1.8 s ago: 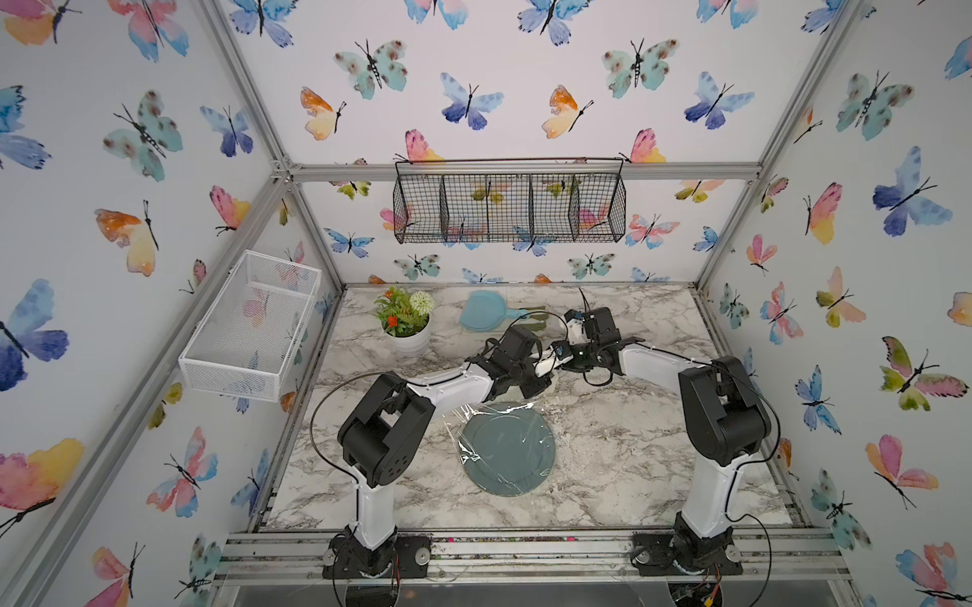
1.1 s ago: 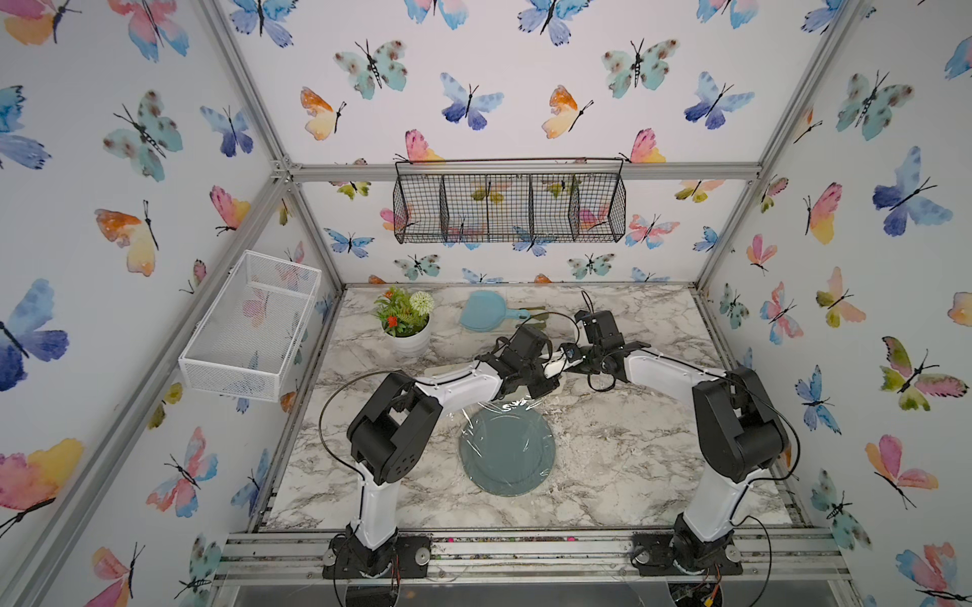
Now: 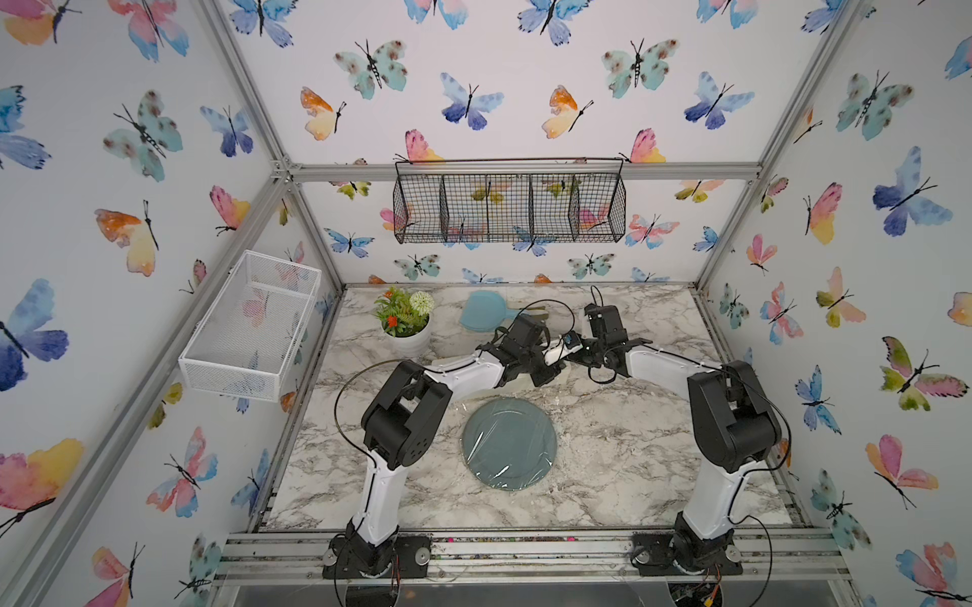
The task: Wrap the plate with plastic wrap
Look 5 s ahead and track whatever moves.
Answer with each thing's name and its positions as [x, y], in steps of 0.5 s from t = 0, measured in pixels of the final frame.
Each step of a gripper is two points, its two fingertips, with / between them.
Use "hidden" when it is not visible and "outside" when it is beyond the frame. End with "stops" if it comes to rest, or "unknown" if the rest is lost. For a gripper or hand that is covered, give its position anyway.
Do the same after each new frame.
robot's left gripper: [560, 362]/[561, 365] [555, 362]/[557, 365] [537, 366]/[539, 369] [553, 358]/[556, 364] [561, 360]/[563, 365] [563, 360]/[565, 366] [564, 360]/[566, 365] [565, 361]/[566, 364] [561, 361]/[562, 363] [549, 362]/[550, 365] [538, 364]/[539, 366]

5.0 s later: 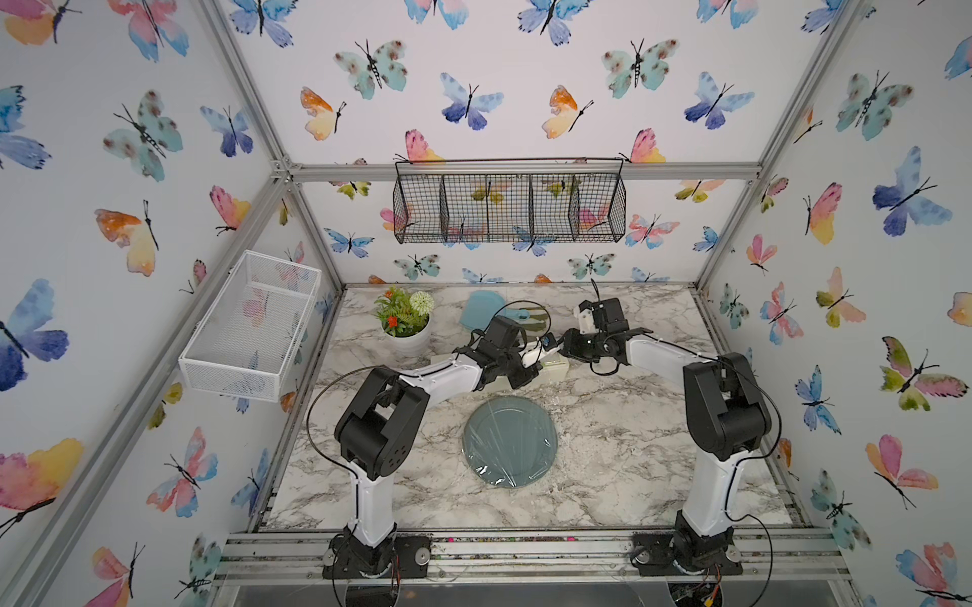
robot's left gripper: [538, 364]/[539, 366] [526, 366]/[527, 369] [527, 369]/[528, 371] [531, 373]/[532, 375] [531, 373]/[533, 375] [534, 373]/[535, 375] [541, 355]/[543, 357] [537, 356]/[538, 358] [524, 360]/[526, 362] [507, 365]/[508, 367] [485, 371]/[487, 373]

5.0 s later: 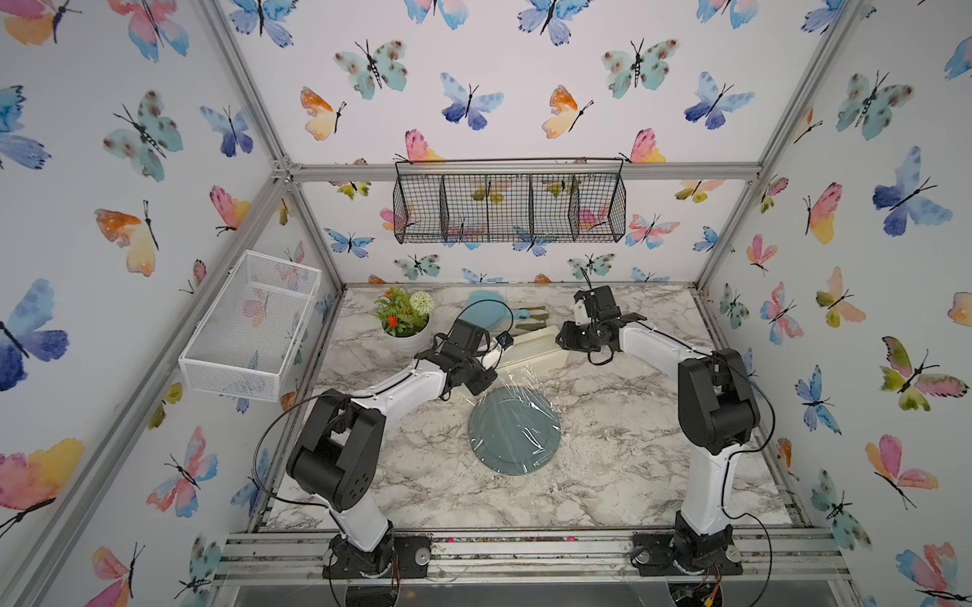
cream plastic wrap dispenser: [506, 363] [506, 363] [517, 352] [522, 350] [524, 353] [525, 354] [525, 354] [524, 355] [518, 355] stops
robot's left gripper: [485, 371]/[487, 373] [482, 372]/[484, 374] [500, 358]/[502, 360] [505, 356]/[507, 358] [504, 360]/[505, 362] [504, 360]/[506, 362] [505, 361]/[507, 363] [501, 361]/[503, 363] [493, 363]/[494, 365] stops
robot's right gripper: [559, 341]/[569, 342] [559, 341]/[570, 342] [574, 337]/[586, 339] [582, 340]/[598, 342] [581, 344]/[601, 346] [571, 337]/[589, 340] [545, 342]/[555, 347] [550, 344]/[563, 348] [556, 341]/[570, 344] stops

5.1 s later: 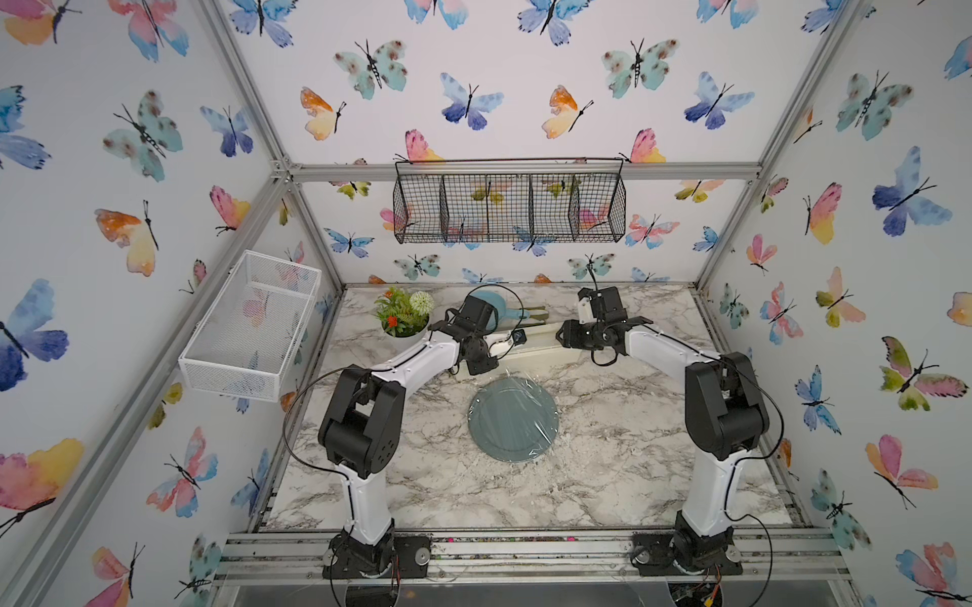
robot's left gripper: [488, 356]/[488, 359] [479, 358]/[479, 361] [459, 365]/[459, 367] [457, 366]/[458, 368] [459, 351]/[464, 359] [456, 355]/[462, 364] [476, 345]/[481, 353] [475, 353]/[476, 354] [471, 353]/[471, 353] [460, 342]/[462, 345] [475, 338]/[477, 341]
robot's right gripper: [558, 339]/[573, 341] [557, 338]/[571, 340] [556, 339]/[570, 339] [556, 337]/[570, 338] [570, 343]/[587, 343] [576, 357]/[593, 358] [551, 340]/[566, 342] [552, 338]/[567, 340] [552, 339]/[568, 340] [551, 339]/[567, 340] [519, 361]/[532, 358]

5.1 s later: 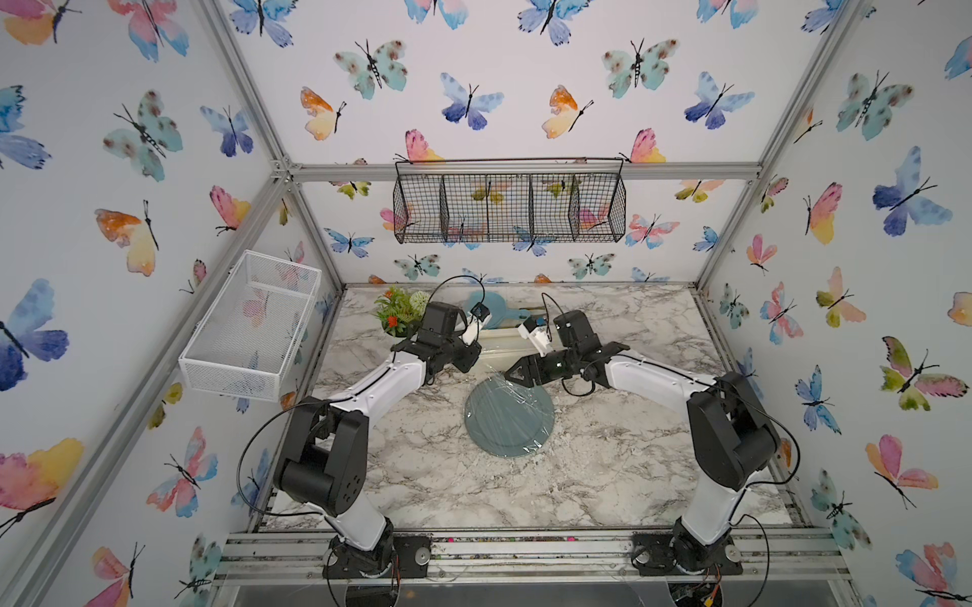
robot's left gripper: [475, 343]/[479, 346] [469, 341]/[474, 343] [474, 343]/[478, 345] [476, 342]/[479, 343] [478, 340]/[480, 341] [479, 340]/[481, 340] [476, 337]/[478, 338] [474, 335]/[476, 336] [482, 327]/[484, 327] [471, 325]/[479, 325] [488, 358]/[493, 357]
robot's right gripper: [505, 376]/[518, 371] [485, 366]/[499, 362] [471, 368]/[482, 365] [466, 364]/[471, 362] [479, 361]/[479, 361] [485, 361]/[486, 361] [490, 362]/[490, 362] [495, 365]/[495, 365] [504, 363]/[504, 363] stops

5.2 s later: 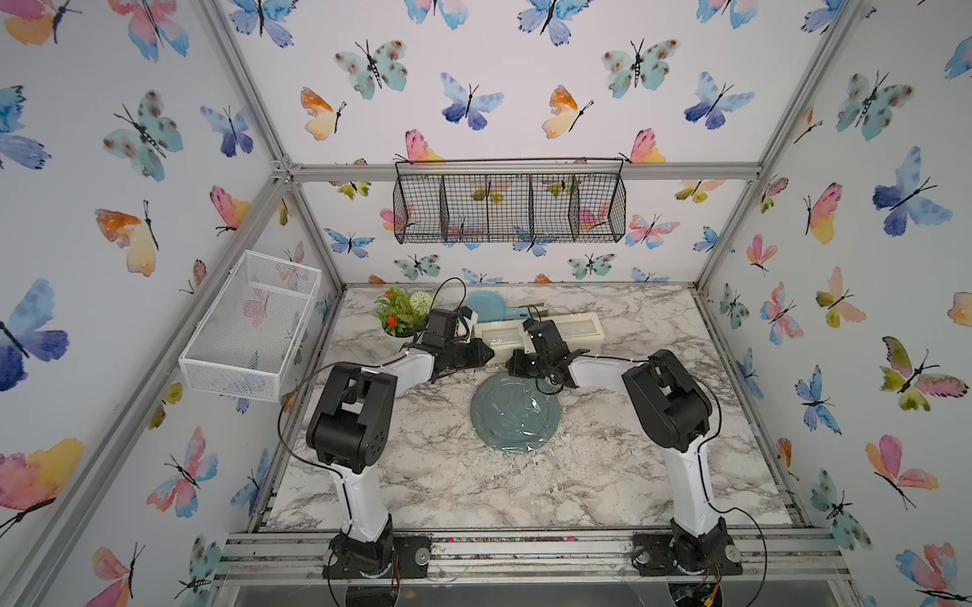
blue paddle with wooden handle: [495, 310] [500, 299] [501, 295] stops
robot's left gripper: [488, 353]/[493, 352] [482, 339]/[486, 338] [483, 327]/[487, 326] [480, 343]/[487, 342] [489, 356]/[496, 356] [494, 373]/[500, 372] [493, 390]/[499, 388] [484, 397]/[498, 392] [457, 356]/[487, 353] [454, 349]/[481, 344] [464, 364]/[487, 359]
robot's right gripper: [506, 362]/[506, 362] [510, 361]/[510, 361] [514, 363]/[514, 363] [504, 357]/[520, 357] [525, 361]/[544, 362] [546, 375]/[567, 375] [555, 414]/[572, 417] [542, 422]/[549, 427] [535, 380]/[537, 381] [547, 386]/[548, 387] [539, 412]/[541, 413]

